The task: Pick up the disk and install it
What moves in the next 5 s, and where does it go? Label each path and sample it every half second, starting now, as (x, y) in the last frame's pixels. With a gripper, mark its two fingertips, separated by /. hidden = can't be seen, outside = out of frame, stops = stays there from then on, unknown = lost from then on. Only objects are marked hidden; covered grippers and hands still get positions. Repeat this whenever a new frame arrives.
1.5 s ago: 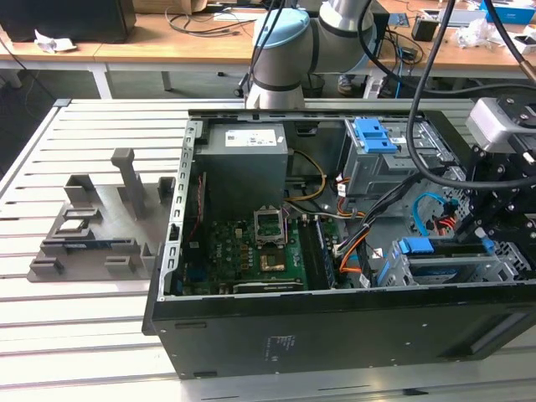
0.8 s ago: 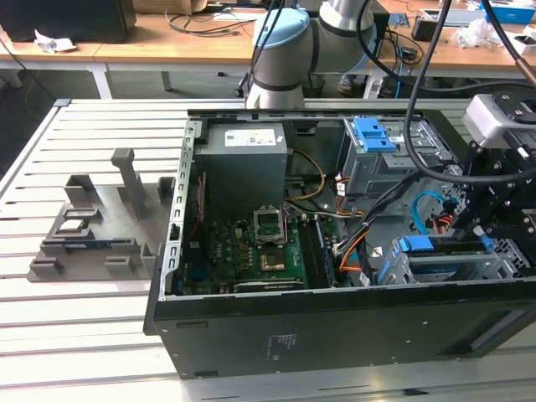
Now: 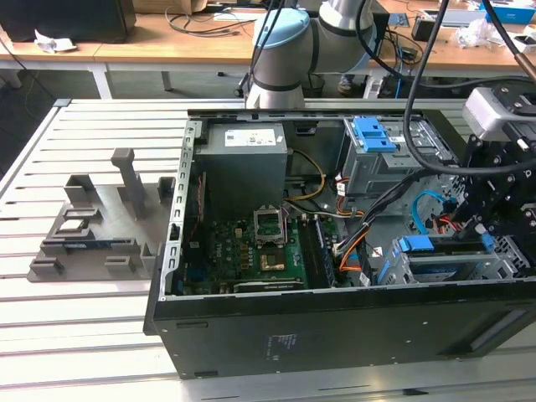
gripper: (460, 219)/(467, 234) (465, 214)/(473, 228) (466, 214)/(471, 223) (469, 220)/(469, 220) (470, 220)/(470, 221) (469, 220)/(470, 220) (467, 217)/(467, 217) (467, 195)/(475, 208) (456, 197)/(465, 210) (451, 201)/(459, 215) (452, 205)/(460, 217)

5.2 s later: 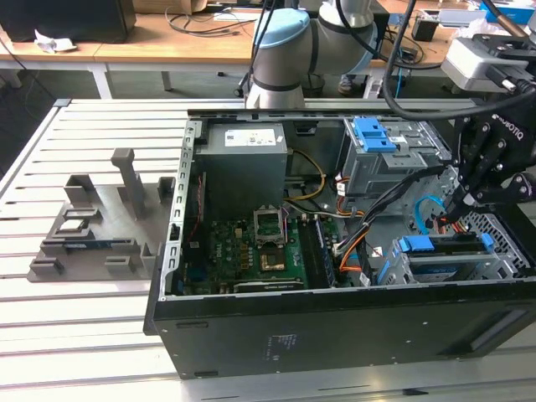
gripper: (455, 208)/(458, 213) (456, 211)/(456, 211) (461, 221)/(461, 221) (456, 227)/(456, 228) (458, 228)/(458, 229) (459, 231)/(459, 231) (458, 234)/(459, 234) stops

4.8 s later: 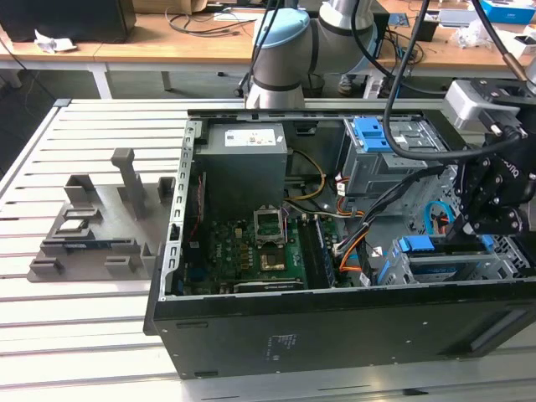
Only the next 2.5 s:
gripper: (457, 237)/(457, 237) (456, 233)/(456, 234) (453, 230)/(453, 231) (453, 230)/(453, 231) (451, 226)/(455, 235) (464, 207)/(464, 207)

